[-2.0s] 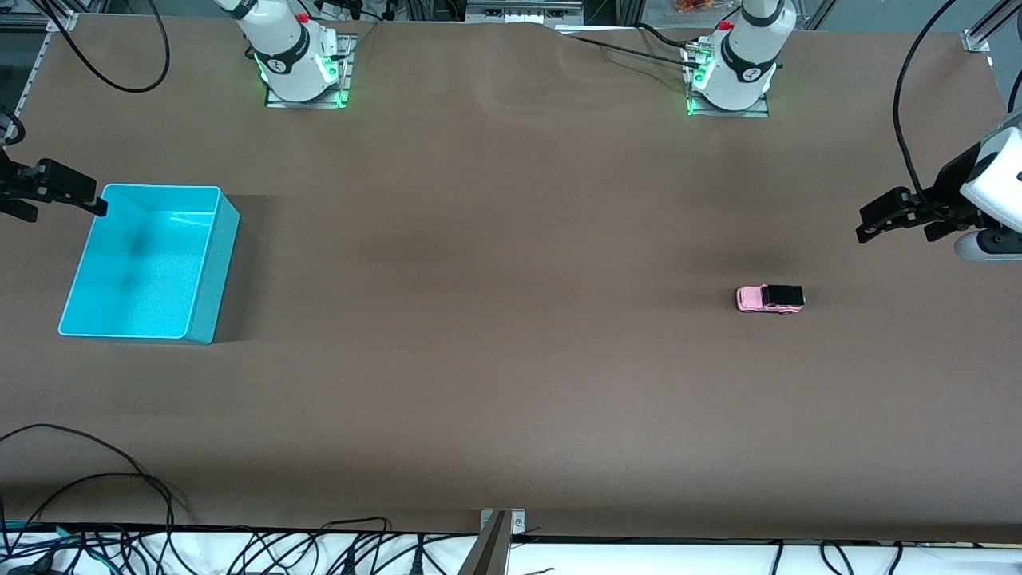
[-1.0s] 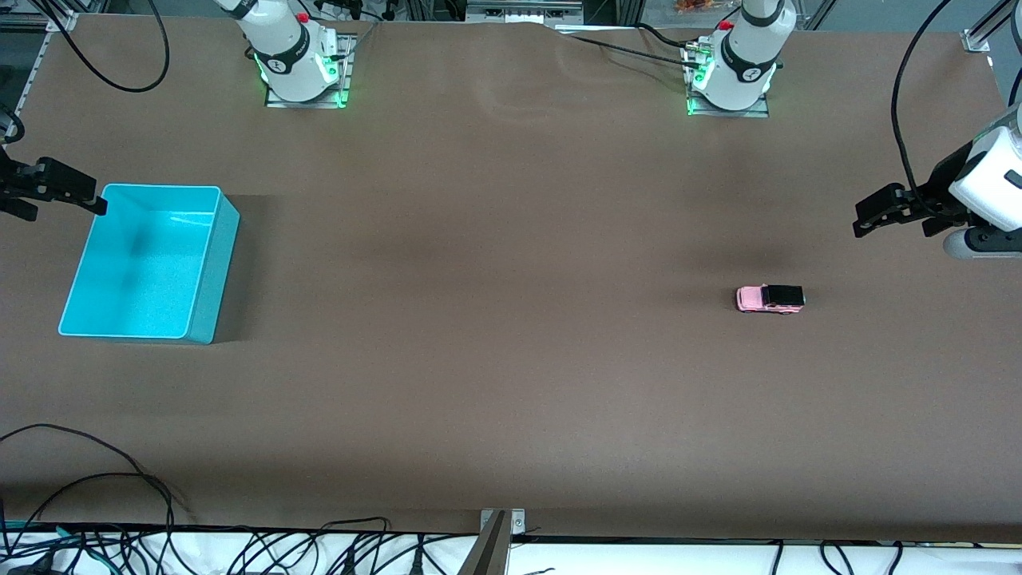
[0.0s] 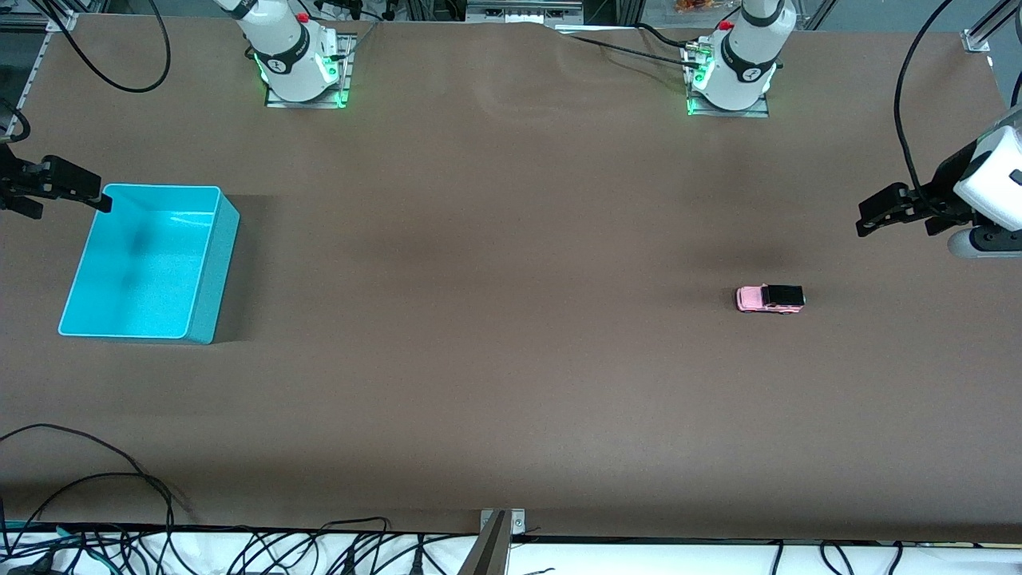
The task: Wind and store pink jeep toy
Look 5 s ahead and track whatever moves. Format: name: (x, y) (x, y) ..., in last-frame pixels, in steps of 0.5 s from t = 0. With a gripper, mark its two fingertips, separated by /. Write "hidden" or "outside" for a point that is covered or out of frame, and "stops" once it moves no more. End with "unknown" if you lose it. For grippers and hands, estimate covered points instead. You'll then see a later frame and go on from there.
robot's left gripper: (862, 229)/(926, 228) (863, 229)/(926, 228) (863, 229)/(927, 228) (861, 230)/(925, 229) (855, 235)/(918, 234) (853, 238)/(915, 234) (845, 237)/(907, 235) (838, 240)/(900, 238) stops

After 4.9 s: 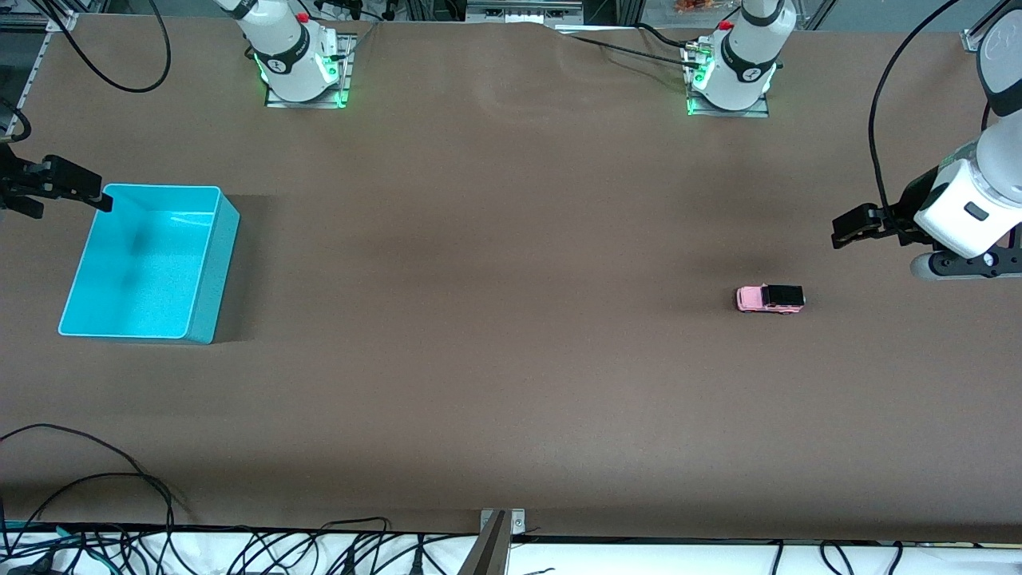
pink toy jeep: (770, 299) (770, 299) (770, 299) (770, 299) (770, 299) (770, 299) (770, 299) (770, 300) (744, 305) (709, 302) (708, 303)
robot's left gripper: (838, 241)/(898, 238) (835, 251)/(890, 233) (824, 288)/(855, 246) (817, 313)/(820, 266) (802, 312)/(796, 269) (793, 319)/(787, 278) (785, 316)/(779, 279) (782, 309)/(778, 288) (754, 315)/(750, 293) (716, 310)/(713, 289) (717, 312)/(714, 291)

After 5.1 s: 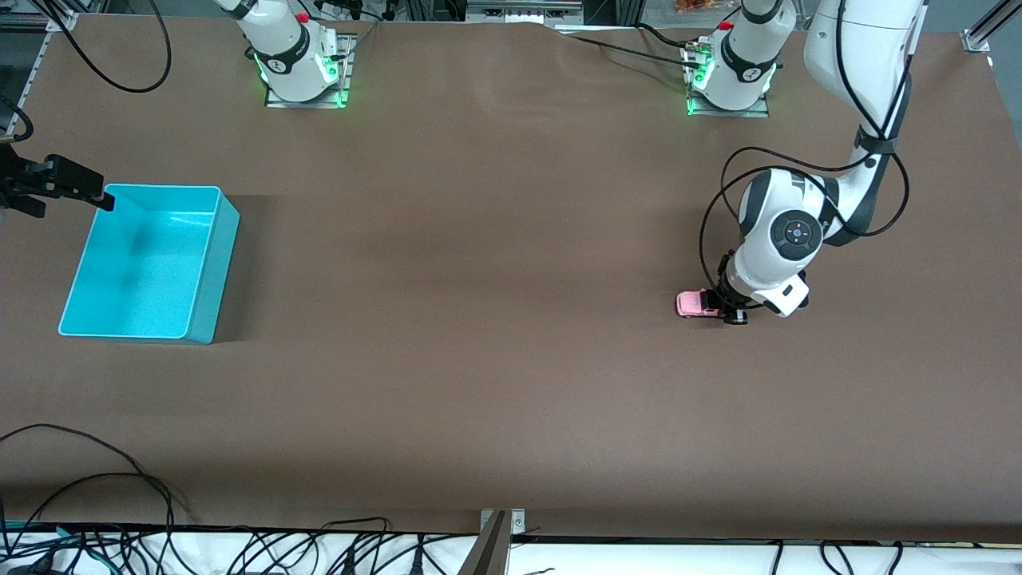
pink toy jeep: (709, 303) (744, 307) (778, 307) (799, 307) (798, 307) (760, 303) (688, 299) (584, 291) (460, 281) (337, 268) (266, 261)
robot's left gripper: (725, 313)/(722, 292) (758, 316)/(754, 294) (793, 316)/(790, 295) (818, 317)/(816, 296) (828, 327)/(826, 287) (863, 327)/(863, 283) (907, 323)/(921, 278) (922, 308)/(969, 280) (903, 284)/(969, 276) (896, 266)/(962, 263) (893, 260)/(958, 259)

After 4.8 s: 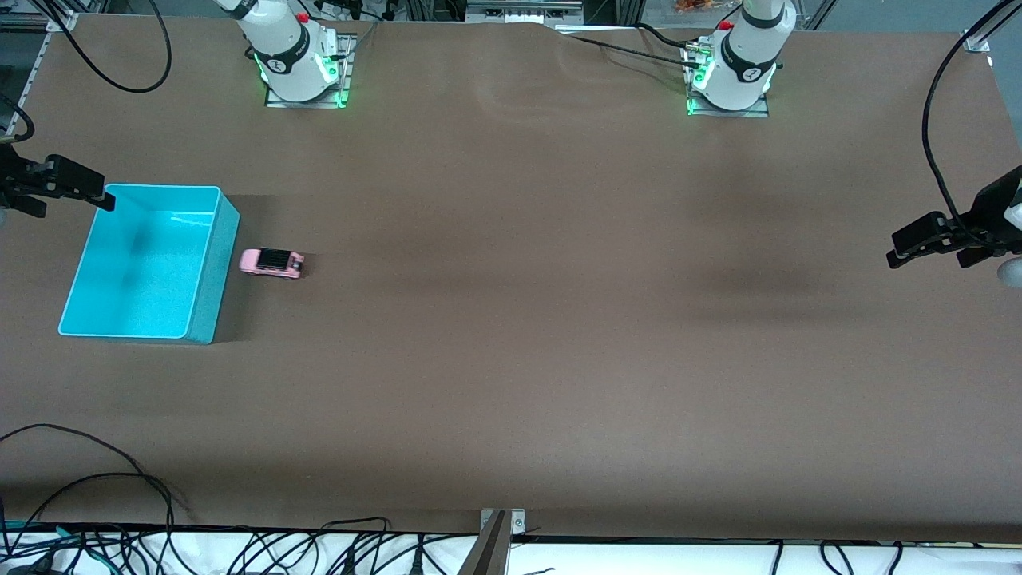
robot's right gripper: (47, 211)/(110, 205) (47, 211)/(110, 205) (47, 211)/(110, 205) (48, 211)/(111, 205) (53, 211)/(116, 205) (53, 211)/(116, 206) (53, 211)/(116, 206) (55, 212)/(117, 207) (93, 227)/(154, 219) (121, 238)/(180, 228) (121, 238)/(179, 228)

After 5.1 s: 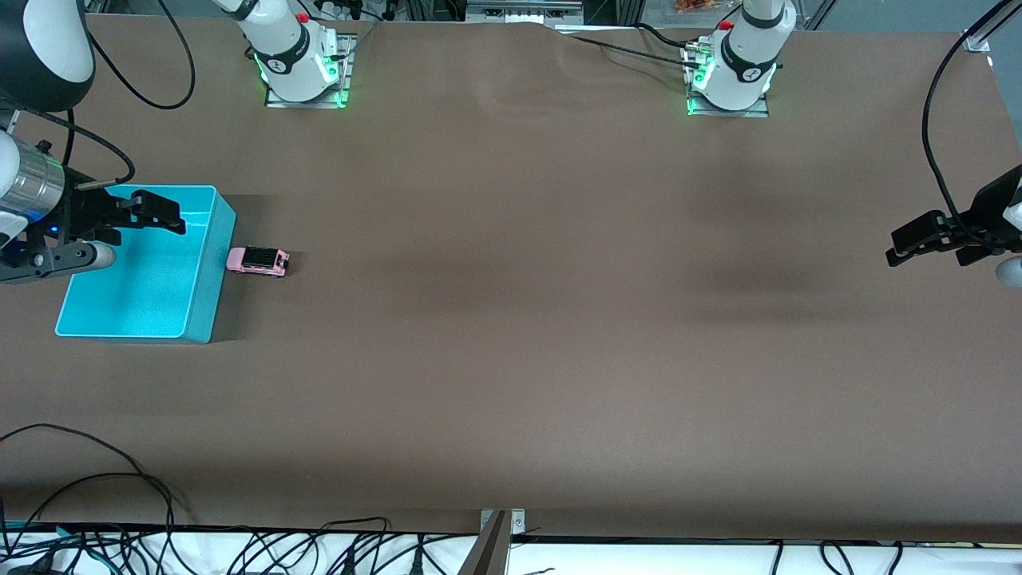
robot's right gripper: (121, 238)/(179, 228) (128, 229)/(186, 222) (122, 220)/(179, 215) (137, 227)/(193, 222) (176, 238)/(225, 234) (203, 245)/(249, 243) (214, 242)/(255, 250) (234, 238)/(261, 264) (251, 231)/(262, 266) (250, 237)/(251, 274) (253, 238)/(255, 274)

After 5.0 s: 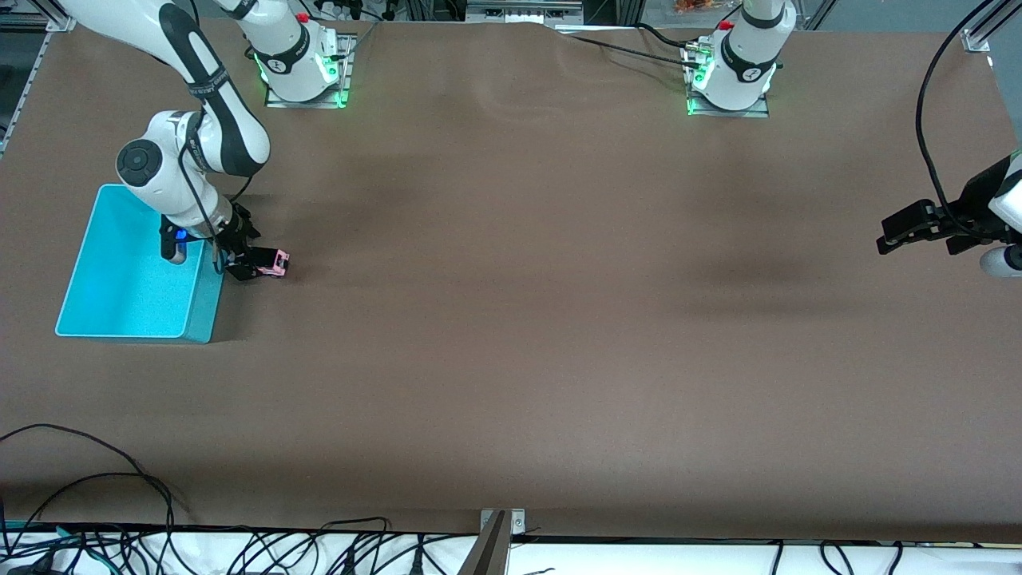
pink toy jeep: (257, 260) (255, 264) (255, 268) (252, 267) (209, 269) (159, 268) (148, 259) (142, 260) (158, 259) stops
robot's right gripper: (253, 238)/(255, 274) (254, 252)/(255, 272) (253, 257)/(258, 276) (258, 257)/(273, 273) (196, 259)/(219, 271) (141, 254)/(167, 263) (135, 248)/(160, 256) (128, 249)/(152, 257) (146, 248)/(168, 255) (149, 243)/(171, 251) (138, 231)/(178, 245)

